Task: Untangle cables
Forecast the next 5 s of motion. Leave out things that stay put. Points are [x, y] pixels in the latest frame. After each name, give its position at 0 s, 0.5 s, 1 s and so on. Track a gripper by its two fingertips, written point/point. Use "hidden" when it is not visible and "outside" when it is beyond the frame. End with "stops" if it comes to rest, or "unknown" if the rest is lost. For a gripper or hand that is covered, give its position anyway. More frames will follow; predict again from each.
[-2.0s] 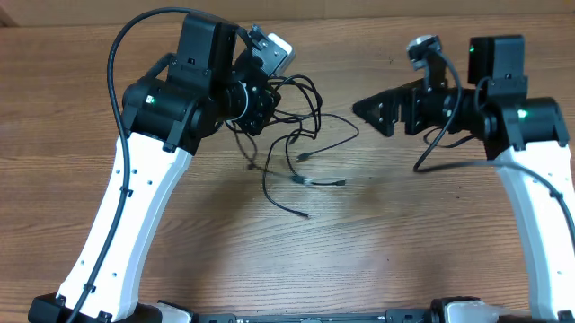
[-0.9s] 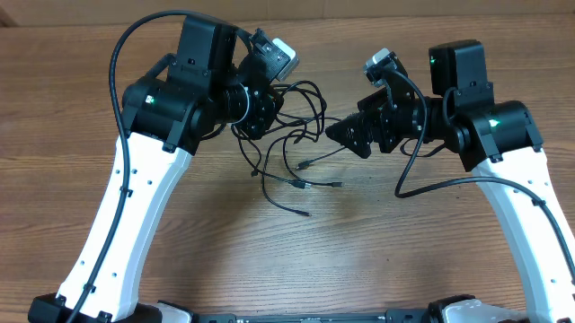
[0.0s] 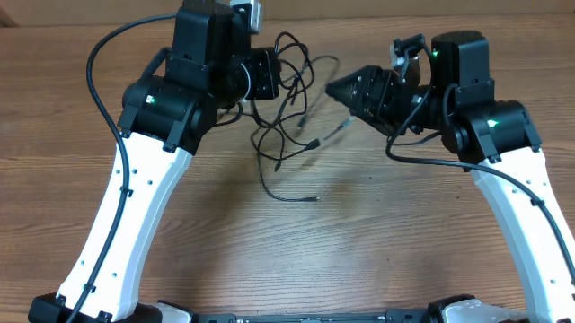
thick black cable: [282, 90] [287, 90] [295, 86] [302, 82] [297, 97] [288, 118] [281, 135] [280, 132] [280, 111] [271, 103] [275, 110]
thin black cable: [286, 135] [282, 132] [286, 128] [289, 124] [290, 138] [290, 158] [289, 174] [289, 173] [283, 165] [271, 154] [272, 162]
thin black cable: [289, 104] [283, 100] [288, 98] [292, 96] [287, 104] [279, 116] [272, 126] [269, 129] [264, 131] [270, 133] [271, 141]
robot's left gripper: [278, 65]/[279, 65] [290, 55]/[290, 55] [291, 53]/[291, 53] [303, 44]/[303, 44] [307, 48]/[307, 48] [259, 83]/[259, 83] [256, 100]/[257, 100] [262, 92]/[262, 92] [271, 74]/[271, 74] [258, 73]/[259, 73] [264, 76]/[264, 76]
robot's right gripper: [327, 91]/[347, 107] [308, 96]/[324, 110] [308, 98]/[322, 110] [305, 100]/[317, 110] [308, 105]/[309, 105] [299, 100]/[299, 100] [299, 83]/[299, 83] [305, 92]/[330, 106] [318, 95]/[356, 114] [317, 94]/[357, 101] [307, 107]/[339, 95]

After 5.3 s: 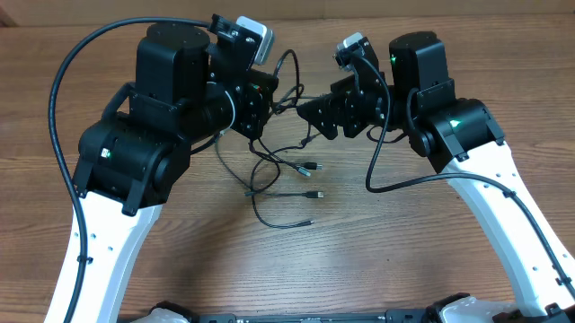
thick black cable: [277, 115] [290, 106] [304, 98] [313, 90] [315, 85] [314, 82] [322, 84] [329, 94] [330, 100] stops
thin black cable: [273, 166] [288, 163] [302, 160] [310, 154] [312, 148] [313, 144] [323, 138] [334, 142] [337, 147] stops
thin black cable: [271, 145] [285, 143] [299, 140] [306, 139] [305, 137] [303, 135] [304, 133] [308, 138] [310, 143] stops
robot's left gripper: [275, 81]/[276, 81] [302, 82]/[302, 83] [294, 88]/[301, 93] [250, 90]/[299, 114] [238, 101]/[290, 108] [225, 101]/[278, 94] [231, 82]/[283, 77] [254, 74]/[297, 90] [270, 78]/[299, 95] [285, 84]/[303, 97] [303, 88]/[303, 88]
robot's right gripper: [302, 110]/[330, 89] [306, 103]/[313, 95] [322, 90]/[322, 90] [346, 79]/[346, 79] [346, 73]/[346, 73] [344, 71]/[344, 71] [350, 66]/[350, 66] [361, 74]/[361, 74] [361, 79]/[361, 79] stops

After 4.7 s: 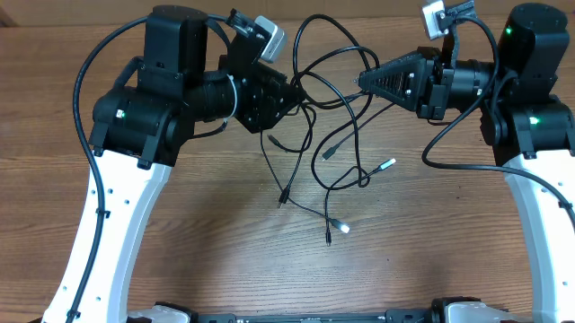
thick black cable: [331, 102] [329, 102] [320, 115] [295, 119] [267, 119] [278, 125] [290, 126] [293, 124] [292, 121] [294, 118] [298, 115]
thin black cable: [338, 149] [337, 150] [326, 147] [302, 146] [275, 146] [284, 148] [301, 158] [313, 175] [317, 182] stops
thin black cable: [311, 145] [312, 146] [318, 146] [314, 147] [306, 148] [310, 151] [315, 157] [319, 157] stops
robot's left gripper: [288, 81]/[305, 94] [304, 88]/[305, 88] [279, 94]/[279, 94] [237, 80]/[237, 80] [239, 80]/[239, 80] [258, 86]/[258, 86] [271, 92]/[272, 92] [275, 92]/[276, 92] [273, 88]/[274, 88] [276, 82]/[276, 82] [269, 88]/[271, 90]
robot's right gripper: [361, 80]/[361, 80] [361, 80]/[361, 80] [367, 77]/[367, 77] [388, 69]/[388, 69] [386, 78]/[390, 75] [362, 92]/[372, 87] [351, 91]/[370, 86] [350, 93]/[370, 88] [344, 105]/[361, 89] [322, 122]/[330, 98] [323, 99]/[323, 99]

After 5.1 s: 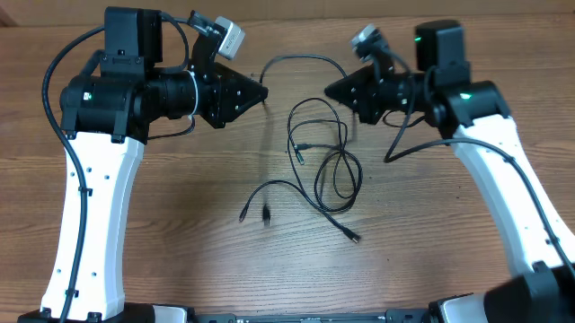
thick black cable: [298, 114] [333, 90] [367, 66] [386, 58] [430, 56] [464, 56] [483, 69] [512, 98] [519, 111] stops
thin black cable: [317, 182] [330, 177] [343, 172] [342, 189] stops
thin black cable: [321, 156] [326, 150] [332, 144] [332, 156] stops
robot's left gripper: [263, 91]/[267, 93] [248, 92]/[263, 99] [235, 89]/[273, 106] [244, 92]/[282, 111] [228, 89]/[271, 108] [218, 88]/[263, 105] stops
robot's right gripper: [329, 89]/[329, 89] [379, 57]/[379, 57] [434, 5]/[434, 5] outside outside outside outside outside outside outside [547, 83]/outside

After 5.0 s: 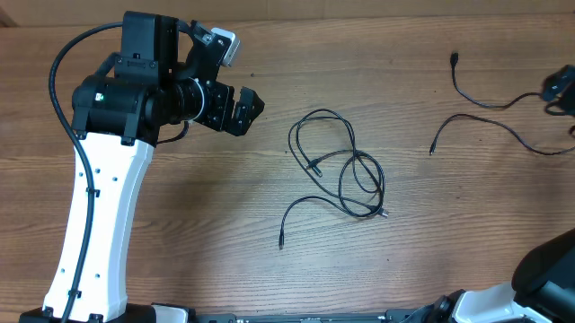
thick black cable: [519, 111] [519, 111] [519, 111] [519, 111] [521, 108] [522, 97] [523, 87] [524, 84] stops
robot's right gripper: [547, 83]/outside [494, 106]/[539, 121] [471, 140]/[511, 155] [472, 134]/[510, 149] [477, 117]/[515, 130] [480, 105]/[518, 118] [484, 91]/[521, 103] [487, 86]/[524, 98] [503, 93]/[539, 109] [504, 20]/[530, 39] [395, 47]/[428, 55]

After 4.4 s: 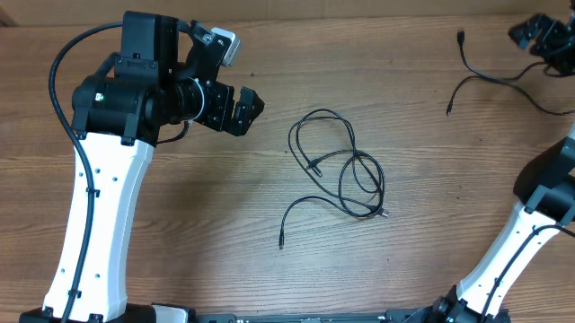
robot's right gripper: [512, 30]/[543, 48] [418, 37]/[449, 48] [366, 67]/[406, 68] [382, 59]/[428, 58] [383, 59]/[429, 58] [380, 98]/[424, 97] [363, 119]/[405, 114] [362, 118]/[401, 109] [355, 117]/[392, 107] [355, 128]/[393, 116] [355, 127]/[392, 115]

